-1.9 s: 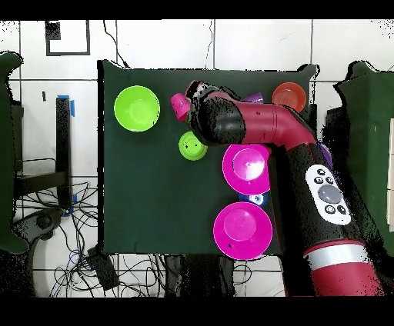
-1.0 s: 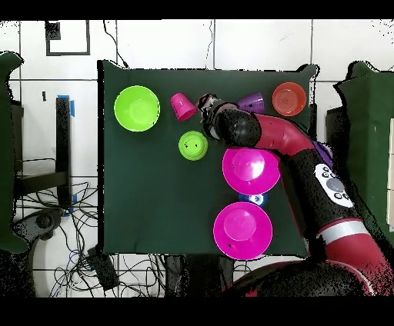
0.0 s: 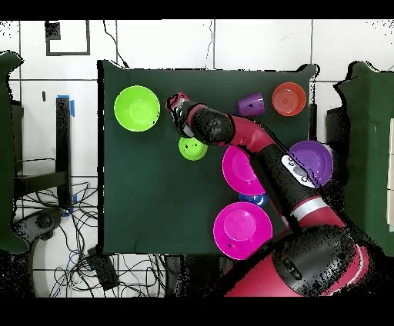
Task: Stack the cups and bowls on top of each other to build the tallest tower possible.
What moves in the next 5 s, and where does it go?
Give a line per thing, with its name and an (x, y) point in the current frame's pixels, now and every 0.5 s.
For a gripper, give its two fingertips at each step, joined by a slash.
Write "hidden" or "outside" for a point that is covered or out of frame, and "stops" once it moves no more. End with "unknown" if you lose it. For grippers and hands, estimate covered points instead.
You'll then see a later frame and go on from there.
pink cup: (183, 106) (189, 101) (192, 98) (195, 95) (198, 91) (200, 87) (201, 84) (203, 77) (204, 75) stops
gripper: (168, 98)/(176, 106) (167, 95)/(174, 102) (170, 89)/(179, 96) (184, 85)/(193, 92) (206, 94)/(214, 101) (204, 97)/(211, 104) (195, 94)/(203, 99) (202, 85)/(211, 88) (209, 84)/(211, 85) stops

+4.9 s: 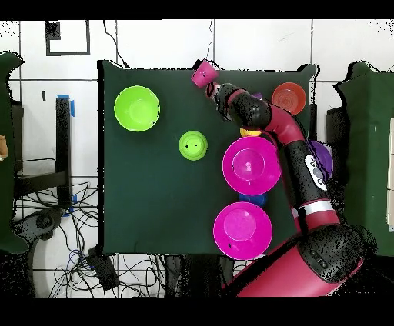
pink cup: (204, 74) (203, 73) (202, 71) (201, 68) (194, 59) (173, 55) (146, 45) (124, 32) (103, 26) (87, 30) (75, 40)
gripper: (211, 83)/(211, 83) (213, 80)/(213, 80) (214, 78)/(214, 78) (212, 77)/(222, 80) (213, 82)/(222, 84) (215, 83)/(224, 85) (210, 87)/(220, 88) (212, 93)/(221, 95) (234, 93)/(243, 96) (247, 92)/(256, 94) (250, 95)/(259, 97)

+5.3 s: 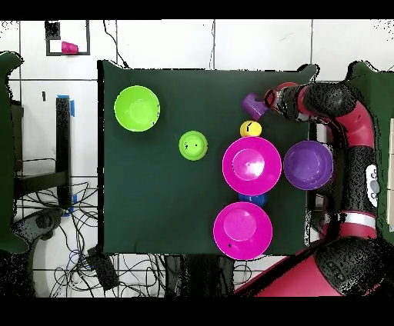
pink cup: (70, 48) (70, 40) (72, 34) (74, 29) (76, 26) (76, 26) (75, 28) (74, 29) (72, 32) (71, 36) (71, 40)
purple cup: (255, 106) (256, 105) (256, 106) (255, 106) (257, 105) (258, 101) (260, 97) stops
yellow cup: (251, 129) (251, 129) (251, 129) (251, 129) (252, 128) (253, 122) (252, 116) (252, 116) (252, 116) (252, 117) (250, 120)
small red bowl: (289, 99) (289, 99) (289, 99) (289, 99) (289, 99) (289, 99) (289, 99) (289, 99) (289, 99) (287, 101) (283, 110)
gripper: (260, 99)/(268, 101) (271, 108)/(280, 109) (262, 123)/(271, 124) (257, 132)/(266, 132) (259, 130)/(268, 130) (259, 124)/(269, 124) (259, 116)/(269, 116) (263, 108)/(273, 109) (269, 100)/(279, 100) (258, 105)/(267, 106) (254, 105)/(262, 106)

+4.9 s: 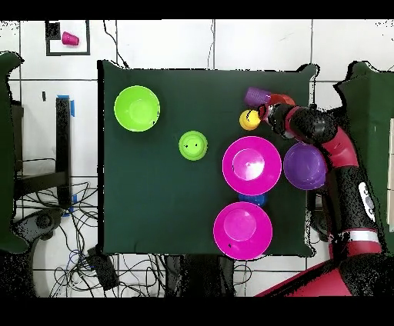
purple cup: (258, 97) (268, 96) (268, 96) (265, 100) hidden hidden hidden (280, 113) (273, 119) (266, 123) (265, 125)
small red bowl: (280, 109) (296, 110) (296, 120) (297, 122) (299, 122) (300, 122) (299, 122) (299, 122) hidden hidden hidden
gripper: (254, 106)/(262, 108) (260, 102)/(260, 102) (261, 102)/(261, 102) (258, 108)/(258, 108) (239, 106)/(239, 106) (240, 99)/(240, 98) (261, 103)/(262, 103) (276, 116)/(277, 116) (265, 124)/(265, 124) (256, 130)/(257, 130) (257, 134)/(257, 134)

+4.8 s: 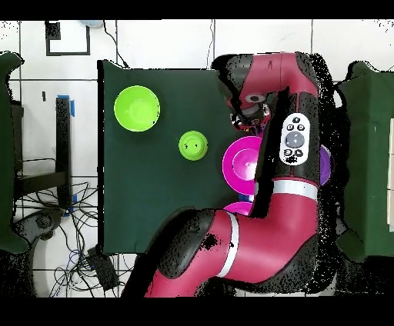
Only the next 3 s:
purple cup: (265, 125) (265, 125) (262, 125) (256, 125) stops
gripper: (256, 133)/(257, 132) (256, 135)/(257, 135) (255, 135)/(255, 135) (251, 132)/(251, 131) (246, 131)/(247, 131) (249, 132)/(249, 132) (251, 134)/(251, 133)

